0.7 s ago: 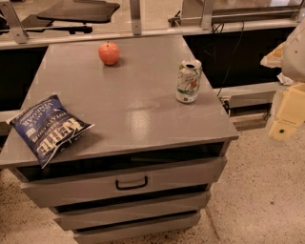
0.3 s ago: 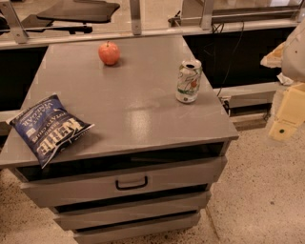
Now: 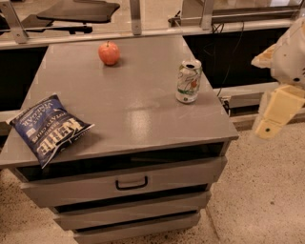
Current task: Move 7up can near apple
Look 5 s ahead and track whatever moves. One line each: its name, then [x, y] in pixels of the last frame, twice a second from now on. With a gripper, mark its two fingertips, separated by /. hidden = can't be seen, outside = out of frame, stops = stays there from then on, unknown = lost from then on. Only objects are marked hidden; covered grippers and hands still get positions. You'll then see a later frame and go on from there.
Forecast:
7up can: [189, 81] [189, 81] [189, 81] [189, 81] [189, 81] [186, 80] [194, 69] [198, 61] [177, 51] [147, 39] [134, 39]
robot gripper with yellow fingers: [257, 140]/[252, 62] [223, 129]/[232, 63] [199, 117]/[219, 61] [183, 105]/[207, 59] [170, 95]/[192, 60] [171, 82]/[182, 63] [179, 70]/[189, 51] [183, 63]/[193, 43] [162, 52]/[173, 34] [133, 40]/[144, 23] [120, 39]/[131, 23]

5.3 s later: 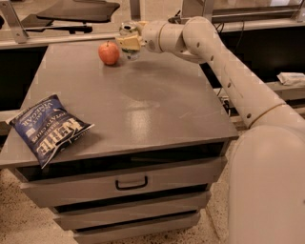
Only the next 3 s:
7up can: [130, 41] [128, 42] [129, 44] [130, 47] [134, 50] stops
robot gripper with yellow fingers: [116, 41]/[127, 26] [115, 42]/[126, 28] [115, 43]/[126, 29] [115, 47]/[131, 28] [114, 56]/[145, 24] [133, 52]/[163, 18] [167, 45]/[193, 3]

